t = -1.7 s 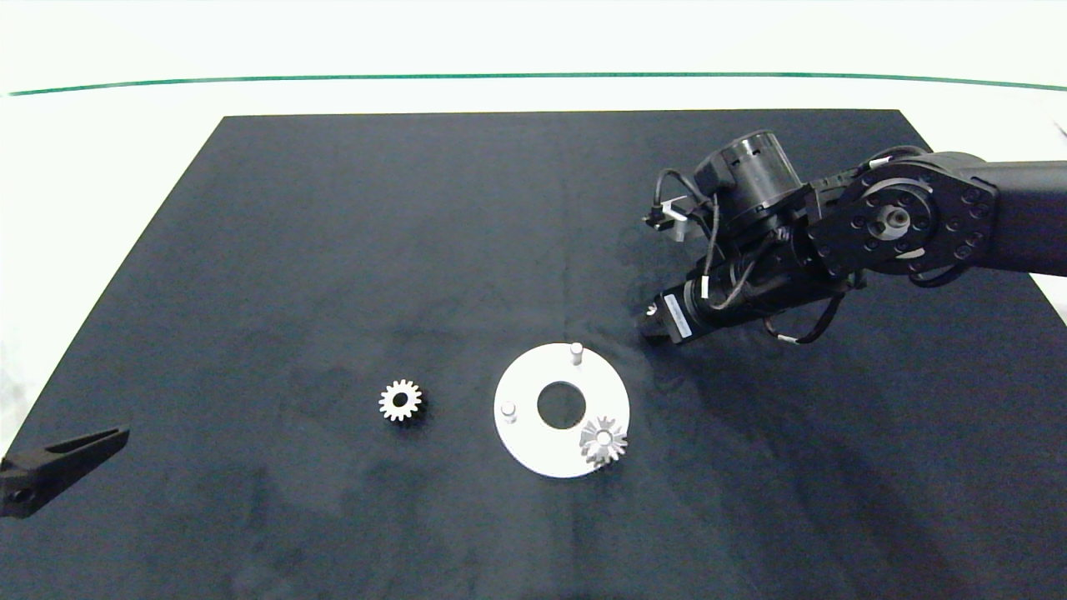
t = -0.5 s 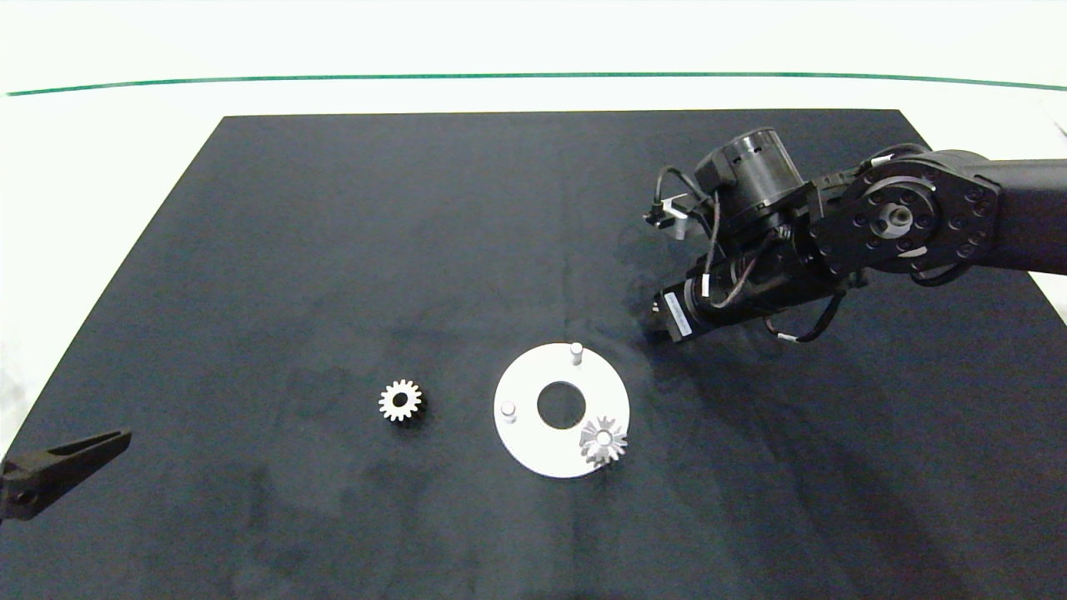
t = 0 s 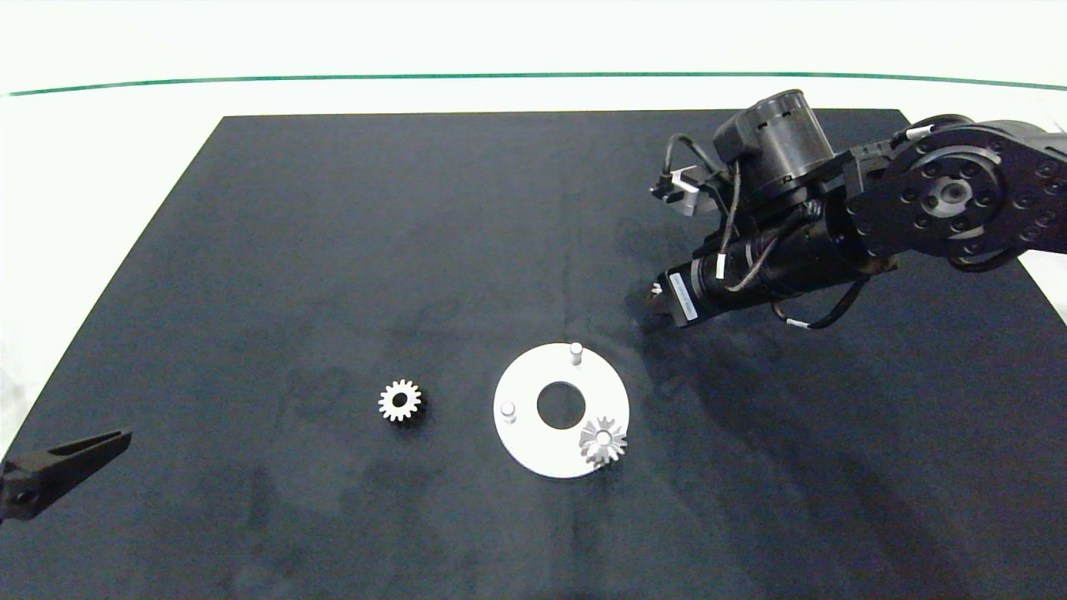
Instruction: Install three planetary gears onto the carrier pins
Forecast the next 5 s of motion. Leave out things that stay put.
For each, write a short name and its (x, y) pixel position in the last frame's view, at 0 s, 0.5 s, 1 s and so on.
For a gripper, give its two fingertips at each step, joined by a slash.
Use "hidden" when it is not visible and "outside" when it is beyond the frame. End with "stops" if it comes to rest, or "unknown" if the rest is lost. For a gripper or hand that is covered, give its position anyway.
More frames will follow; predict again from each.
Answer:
small silver gear: (665, 295) (606, 301) (581, 323) (576, 338) (574, 343) (573, 347) stops
robot's left gripper: outside/(116, 430) outside/(116, 430) outside/(117, 432) outside/(118, 433) outside/(118, 432) outside/(118, 432) outside/(118, 432) outside/(117, 432) outside/(117, 432) outside/(124, 438) (30, 373)/(156, 428)
robot's right gripper: (661, 297)/(672, 292) (598, 295)/(611, 289) (577, 316)/(589, 309) (571, 331)/(582, 323) (574, 339)/(585, 331) (573, 342)/(584, 334) (570, 345)/(581, 337) (568, 341)/(579, 334) (568, 343)/(579, 335) (535, 366)/(605, 319) (562, 333)/(638, 287)

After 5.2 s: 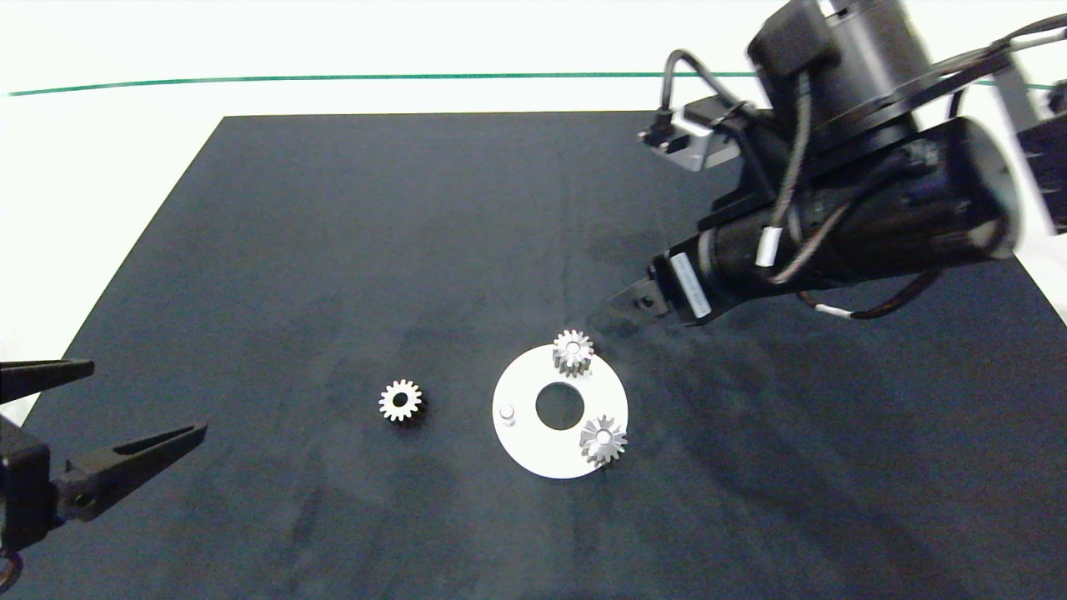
robot's left gripper: (85, 365)/(199, 421) (199, 367)/(295, 430) (310, 372)/(390, 438) (353, 341)/(424, 405) (361, 363)/(427, 426) (370, 369)/(434, 433) (372, 371)/(428, 428) (375, 375)/(421, 420) (380, 380)/(416, 417) (384, 383)/(410, 410) (388, 385)/(406, 404)
robot's right gripper: (616, 296)/(701, 252) (846, 311)/(946, 261) outside outside outside outside outside outside outside outside outside

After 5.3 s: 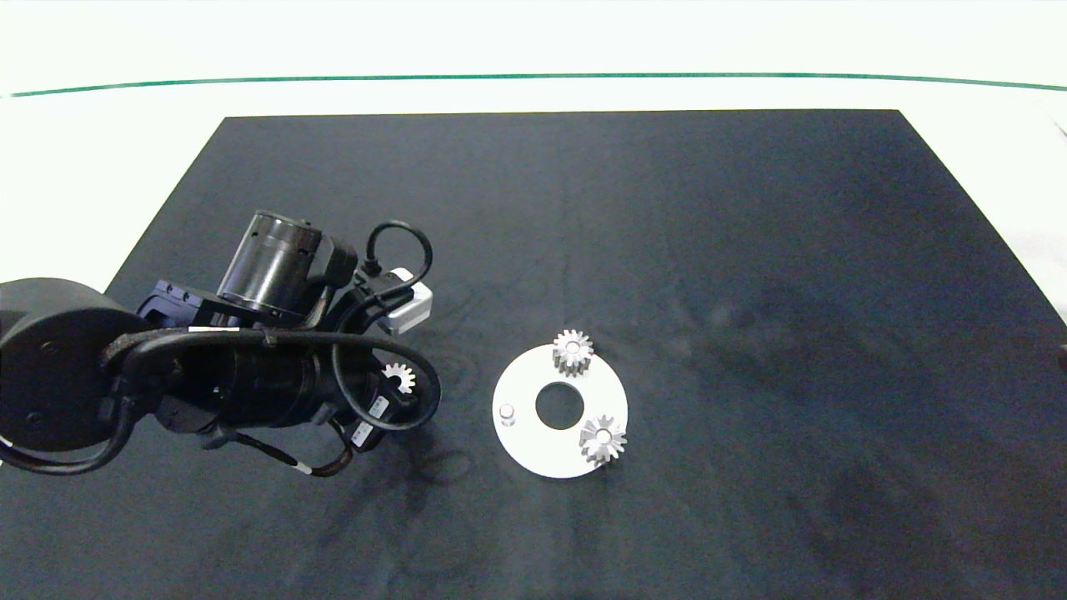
small silver gear: (395, 383) (431, 380) (469, 380) (489, 390) (503, 398) (501, 403) (501, 405) (504, 403) stops
robot's left gripper: (385, 372)/(400, 389) (403, 359)/(418, 378) (459, 364)/(473, 386) (489, 383)/(502, 406) (494, 381)/(508, 403) (491, 386)/(504, 408) (488, 388)/(501, 410) (491, 386)/(505, 407) (493, 388)/(506, 410) (486, 394)/(499, 416) (497, 381)/(510, 403)

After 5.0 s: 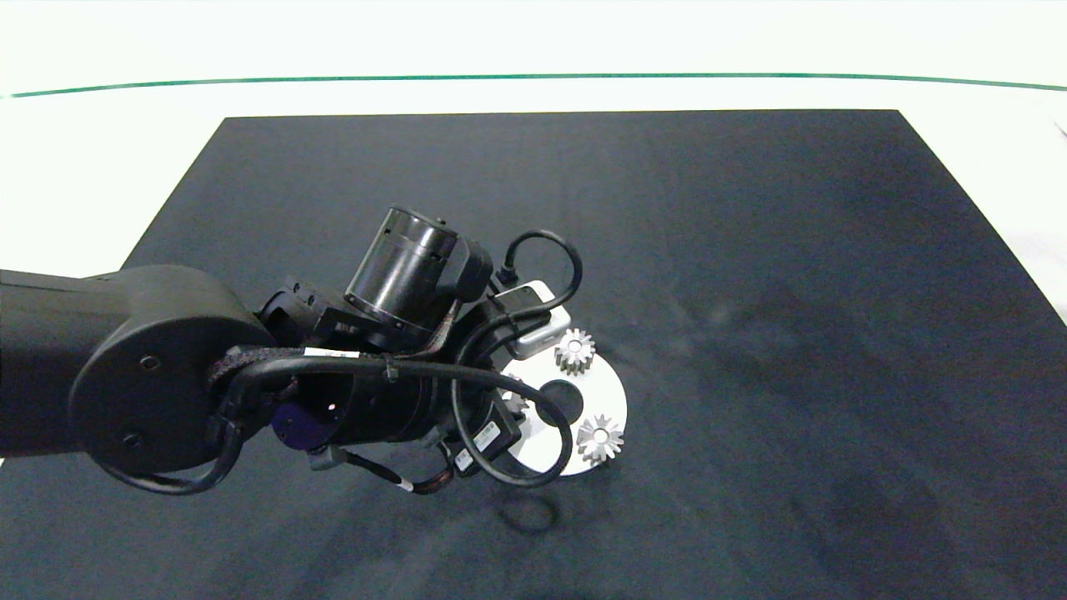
robot's left gripper: (497, 381)/(510, 403) (491, 393)/(503, 416) (488, 395)/(500, 419) (489, 390)/(500, 413) (482, 393)/(492, 417) (487, 389)/(497, 412) (490, 390)/(500, 413) (489, 390)/(499, 414) (488, 388)/(498, 412) (478, 389)/(487, 413) (487, 384)/(496, 408)

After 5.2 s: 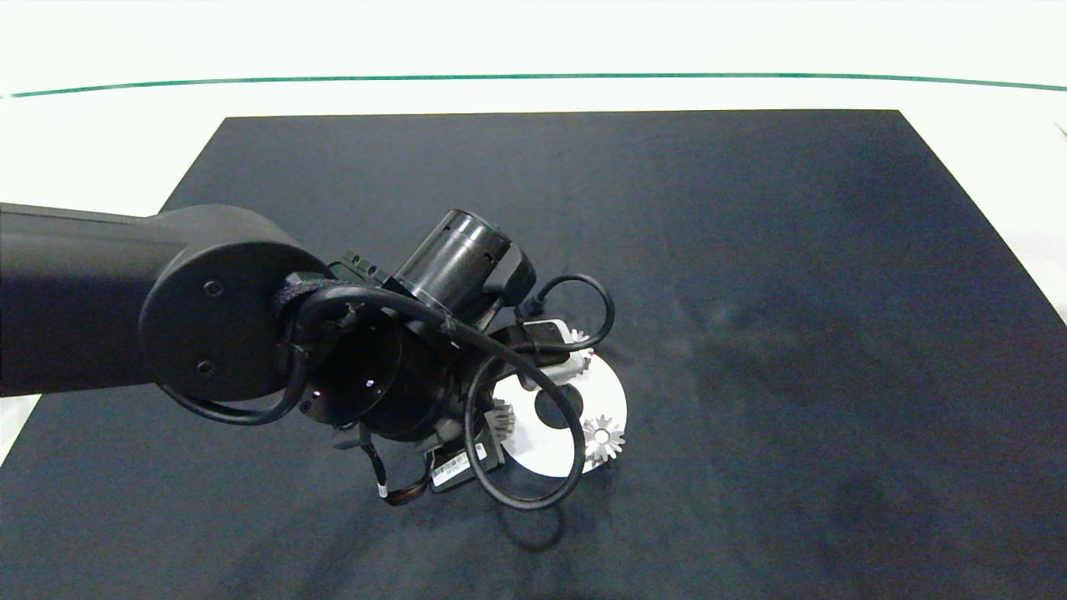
robot's left gripper: (480, 397)/(488, 422) (483, 385)/(491, 410) (483, 392)/(491, 418) (490, 391)/(498, 416) (492, 391)/(500, 416) (482, 359)/(512, 456) (482, 360)/(512, 457) (477, 348)/(509, 443) (459, 312)/(497, 406) (475, 306)/(515, 396) (470, 300)/(510, 389)

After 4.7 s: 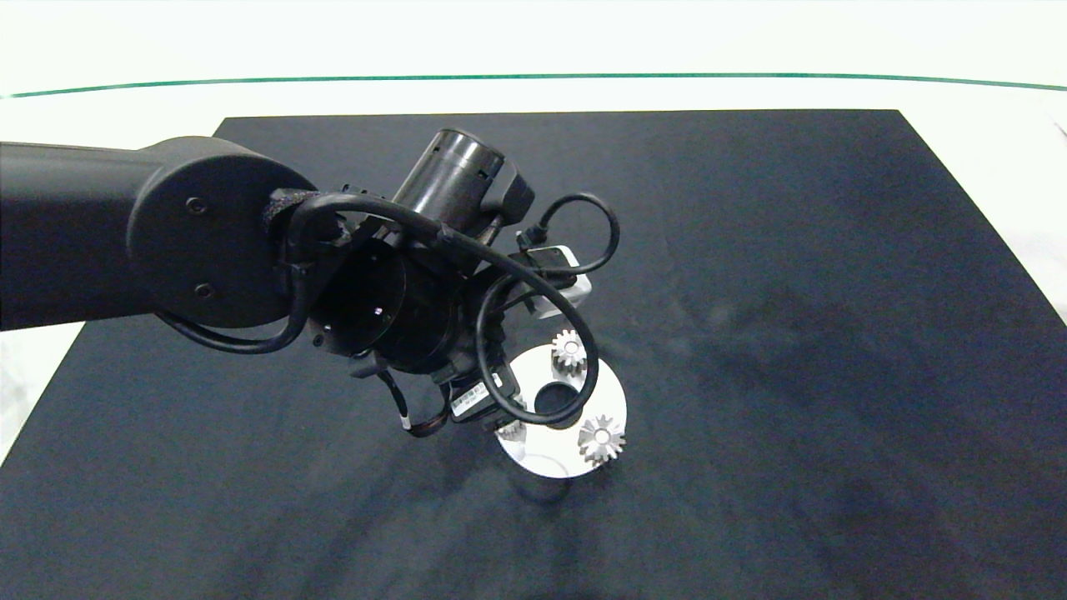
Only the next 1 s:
robot's left gripper: (474, 309)/(513, 399) (446, 277)/(492, 366) (157, 174)/(266, 244)

